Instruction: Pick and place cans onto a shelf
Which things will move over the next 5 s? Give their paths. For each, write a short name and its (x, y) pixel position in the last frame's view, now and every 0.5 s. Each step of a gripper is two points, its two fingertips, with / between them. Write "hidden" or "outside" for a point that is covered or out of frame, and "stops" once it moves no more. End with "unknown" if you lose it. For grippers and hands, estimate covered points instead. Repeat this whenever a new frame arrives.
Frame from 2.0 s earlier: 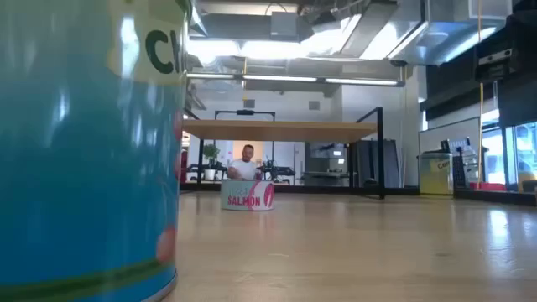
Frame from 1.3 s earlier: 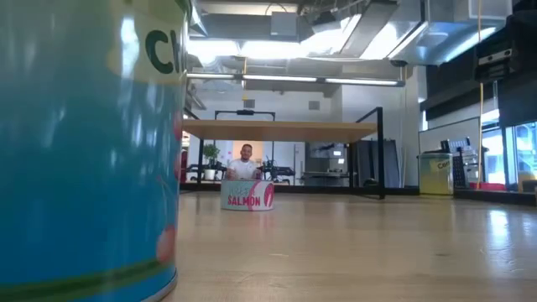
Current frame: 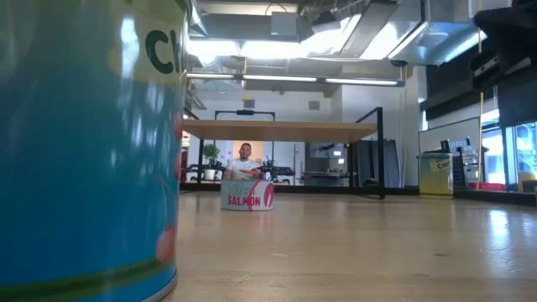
robot's left gripper: (133, 69)/(133, 69) (139, 58)/(139, 58) (144, 43)/(144, 43) (153, 32)/(153, 32) stops
robot's right gripper: (476, 18)/(474, 20) (440, 21)/(440, 22) (438, 17)/(438, 17) (447, 39)/(447, 39) (444, 67)/(446, 67) (425, 96)/(433, 95) (415, 131)/(423, 128) (418, 137)/(427, 135) (420, 148)/(429, 145) (423, 162)/(431, 158) (426, 162)/(426, 161)

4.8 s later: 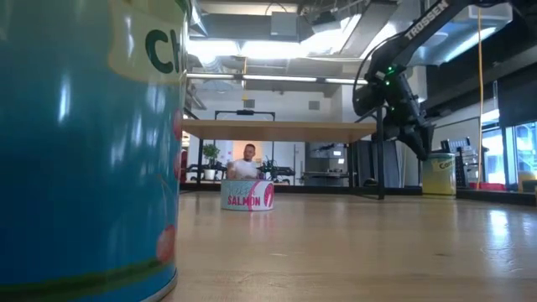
yellow corn can: (439, 175) (436, 159) (411, 123) (369, 74) (337, 79) (331, 103) (331, 103) (337, 102) (343, 100) (341, 107) (341, 107)
robot's right gripper: (426, 163)/(429, 161) (420, 150)/(420, 150) (412, 106)/(412, 105) (368, 50)/(368, 50) (339, 62)/(339, 62) (329, 88)/(329, 88) (331, 88)/(331, 88) (332, 80)/(332, 80) (351, 81)/(351, 81) (341, 93)/(341, 93) (341, 94)/(342, 94)

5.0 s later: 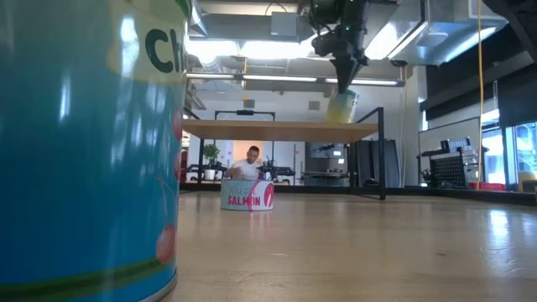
robot's left gripper: (153, 32)/(153, 32) (153, 32)/(153, 32) (153, 32)/(153, 32) (153, 30)/(153, 30) (153, 31)/(153, 31) (157, 14)/(157, 14) (156, 5)/(156, 5) outside outside outside outside
robot's right gripper: (341, 94)/(342, 94) (336, 90)/(337, 91) (329, 65)/(330, 66) (344, 90)/(345, 90) (347, 105)/(347, 105) (341, 84)/(341, 84) (334, 25)/(334, 25) outside outside stops

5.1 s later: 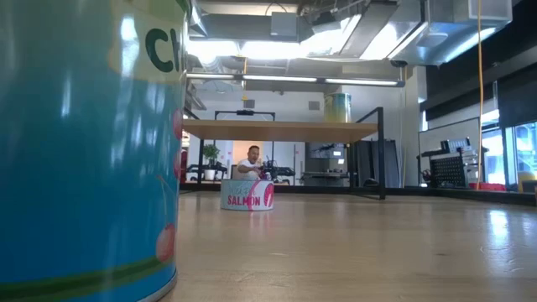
blue cherry can: (86, 146) (86, 146) (86, 146) (86, 146) (86, 146) (86, 146) (77, 145) (72, 144) (72, 144) (73, 144) (91, 103)
robot's left gripper: outside (145, 1)/outside (143, 14)/outside (131, 27)/(121, 9) (124, 21)/(114, 2) (139, 10)/outside outside (133, 5)/outside (136, 32)/(126, 17) (131, 47)/(120, 33) (118, 35)/(118, 35)

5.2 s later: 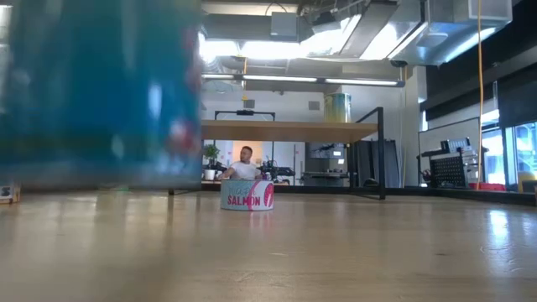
blue cherry can: (102, 75) (209, 32) (245, 25) (256, 51) (267, 84) (247, 96) (242, 99) (245, 102) (245, 102) (244, 102) (249, 102)
robot's left gripper: (168, 7)/(168, 7) outside (241, 4)/(241, 4) (260, 24)/(260, 24) (265, 61)/(265, 61) (246, 75)/(246, 75) (242, 82)/(242, 82) (243, 82)/(244, 82) (223, 69)/(223, 69) (222, 98)/(222, 98) (236, 98)/(236, 98)

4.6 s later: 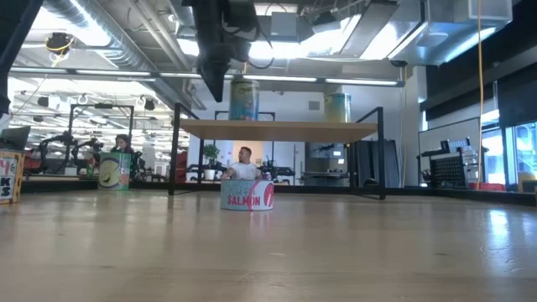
blue cherry can: (244, 102) (251, 102) (257, 103) (266, 104) (274, 105) (278, 106) (282, 106) (287, 107) stops
robot's left gripper: (222, 101)/(222, 101) (240, 97)/(240, 97) (234, 99)/(234, 99) (252, 107)/(252, 107) (270, 111)/(270, 111) (257, 110)/(257, 110) (264, 107)/(264, 107) (274, 100)/(274, 100) (274, 101)/(274, 101) (284, 108)/(284, 108) (284, 105)/(284, 105)

